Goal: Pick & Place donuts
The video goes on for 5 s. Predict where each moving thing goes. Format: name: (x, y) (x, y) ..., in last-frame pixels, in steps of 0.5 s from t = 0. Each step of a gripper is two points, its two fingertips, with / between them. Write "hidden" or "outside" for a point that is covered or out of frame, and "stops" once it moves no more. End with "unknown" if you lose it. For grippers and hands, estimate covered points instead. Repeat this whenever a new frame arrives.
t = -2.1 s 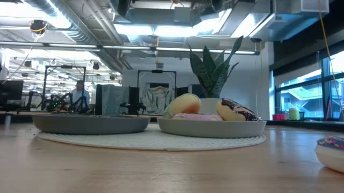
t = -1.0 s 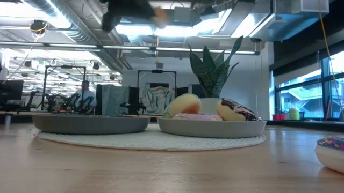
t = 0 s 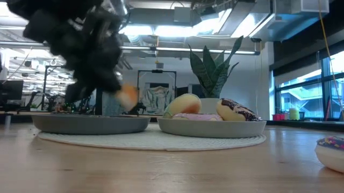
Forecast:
orange frosted donut: (126, 97) (114, 109) (113, 112) (112, 112) (107, 113) (101, 113) (95, 116) (90, 120) stops
dark gray plate: (91, 124) (91, 124) (91, 124) (91, 124) (89, 124) (84, 124) stops
robot's left gripper: (124, 95)/(124, 95) (111, 110)/(112, 109) (110, 113)/(112, 111) (110, 114)/(115, 107) (103, 117)/(111, 108) (89, 117)/(98, 106) (103, 78)/(110, 65) (142, 39)/(144, 26) (140, 36)/(142, 23) (137, 43)/(139, 30) (133, 42)/(135, 29)
robot's right gripper: outside outside outside outside outside outside outside/(209, 5) (247, 19)/(237, 34) (311, 87)/(283, 94) outside/(302, 114) outside/(323, 161)

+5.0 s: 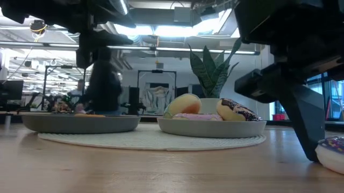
blue frosted donut with sprinkles: (338, 154) (336, 153) (206, 48) (186, 45) (165, 41) (144, 38) (143, 38) (143, 39) (139, 43) (114, 70) (80, 103)
robot's left gripper: (133, 42)/(135, 29) (127, 37)/(129, 22) (124, 33)/(126, 18) (124, 38)/(128, 27) (127, 44)/(134, 27) (132, 42)/(139, 20) (132, 45)/(138, 28) (134, 40)/(136, 35) (134, 38)/(135, 37) (114, 74)/(114, 73) (73, 102)/(74, 101)
robot's right gripper: outside/(323, 161) outside/(329, 158) (209, 54)/(207, 55) (159, 17)/(161, 18) (149, 40)/(151, 41) (142, 37)/(144, 39) (141, 36)/(143, 37) (141, 36)/(143, 37) (141, 37)/(146, 41) (177, 15)/(181, 21) (180, 16)/(185, 22)

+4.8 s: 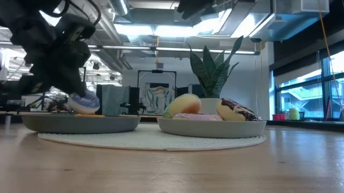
orange frosted donut: (90, 120) (87, 120) (83, 120) stops
blue frosted donut with sprinkles: (84, 102) (75, 105) (66, 107) (56, 109) (55, 111) (54, 114) (53, 116) (53, 120) stops
robot's left gripper: (83, 98)/(84, 97) (69, 95)/(70, 94) (57, 102)/(58, 101) (58, 104)/(59, 103) (57, 111)/(59, 110) (53, 112)/(58, 109) (51, 114)/(61, 107) (52, 113)/(62, 107) (78, 75)/(83, 68) (103, 15)/(103, 4) outside
robot's right gripper: (180, 12)/(184, 19) (181, 16)/(185, 23) (182, 17)/(186, 23) (182, 17)/(186, 23) (183, 18)/(187, 24) (184, 18)/(187, 24) (185, 19)/(189, 25) (188, 21)/(191, 26) (193, 14)/(195, 20) outside/(229, 9) outside/(255, 6)

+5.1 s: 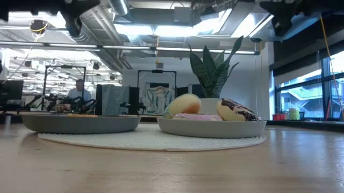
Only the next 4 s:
robot's left gripper: (101, 1)/outside (92, 28)/(90, 20) (96, 43)/(94, 36) (97, 49)/(96, 43) stops
robot's right gripper: outside/(260, 4) outside/(274, 6) (280, 4)/(268, 20) (279, 22)/(267, 37) (278, 35)/(267, 48) (278, 41)/(268, 53) stops

